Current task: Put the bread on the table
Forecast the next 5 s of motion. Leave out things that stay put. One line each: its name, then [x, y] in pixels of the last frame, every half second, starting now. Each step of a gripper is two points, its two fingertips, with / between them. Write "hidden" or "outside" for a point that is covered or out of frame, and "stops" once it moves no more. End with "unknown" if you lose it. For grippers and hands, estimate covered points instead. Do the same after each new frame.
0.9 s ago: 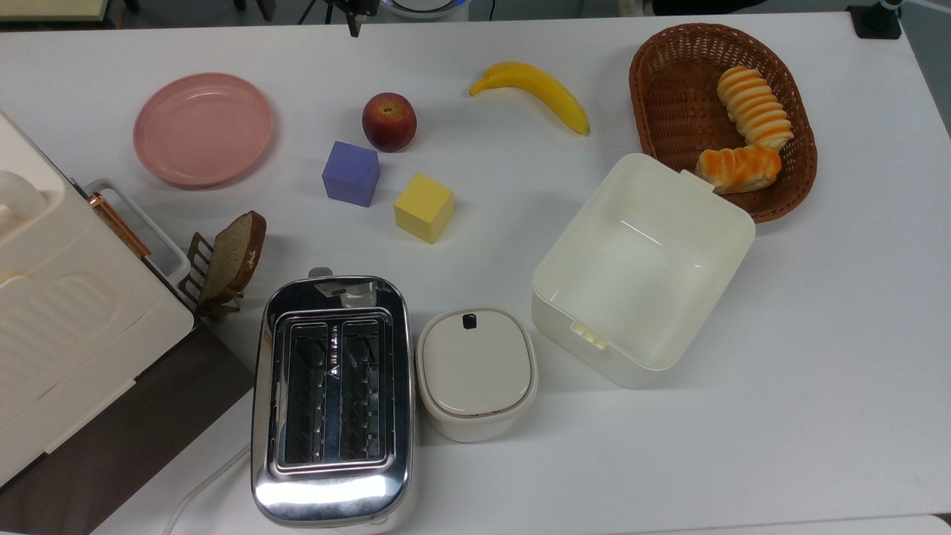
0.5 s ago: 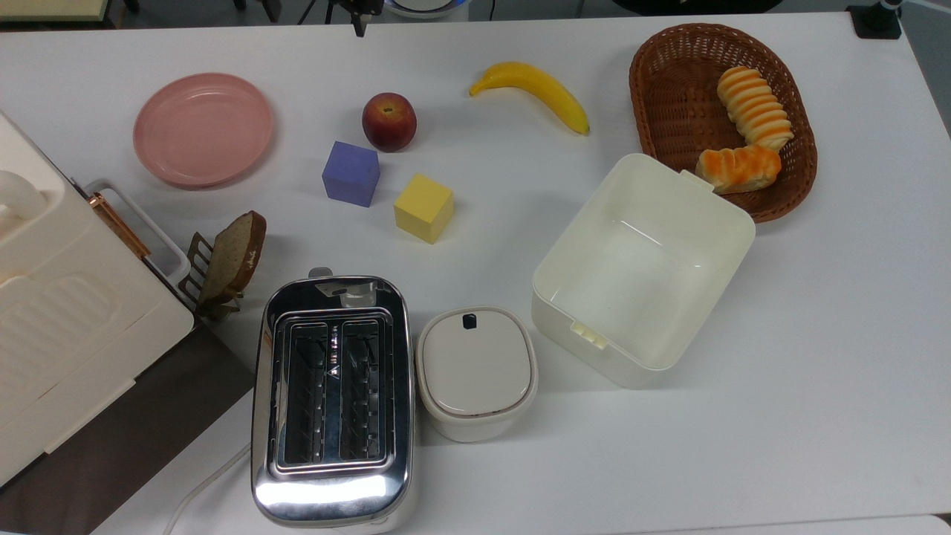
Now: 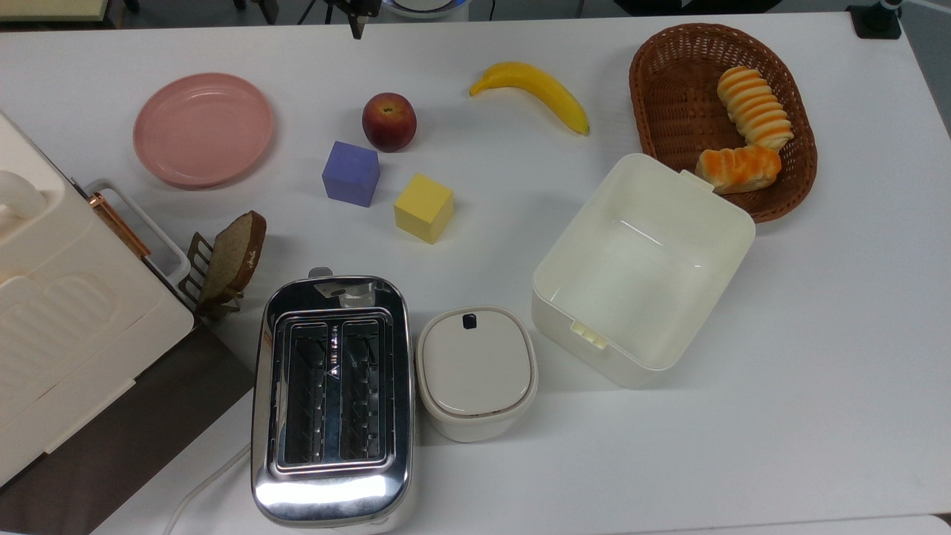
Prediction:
robot gripper: [270, 24]/[357, 39] [272, 28]/[358, 41] [273, 41]/[360, 53] [277, 49]/[363, 60] [289, 62]/[375, 70] [348, 74]/[432, 73] [472, 82]/[547, 58] [618, 100]/[676, 62] [657, 137]/[709, 101] [673, 158]/[725, 125] [691, 171]/[739, 144]

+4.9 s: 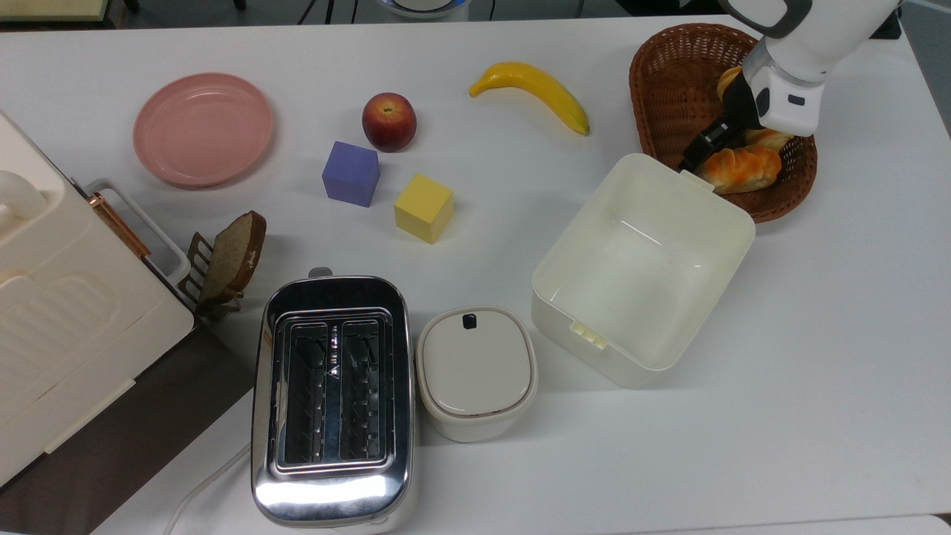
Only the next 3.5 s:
golden glazed bread roll: [739, 169] [749, 167] [715, 117] [590, 26] [462, 142] [437, 122] stops
robot gripper: [688, 171]/[737, 144] [706, 163]/[754, 140] [670, 110]/[722, 87] [544, 21]/[601, 2] [441, 58]/[506, 32] [347, 71]/[424, 37] [314, 67]/[397, 54] [288, 64]/[377, 67]

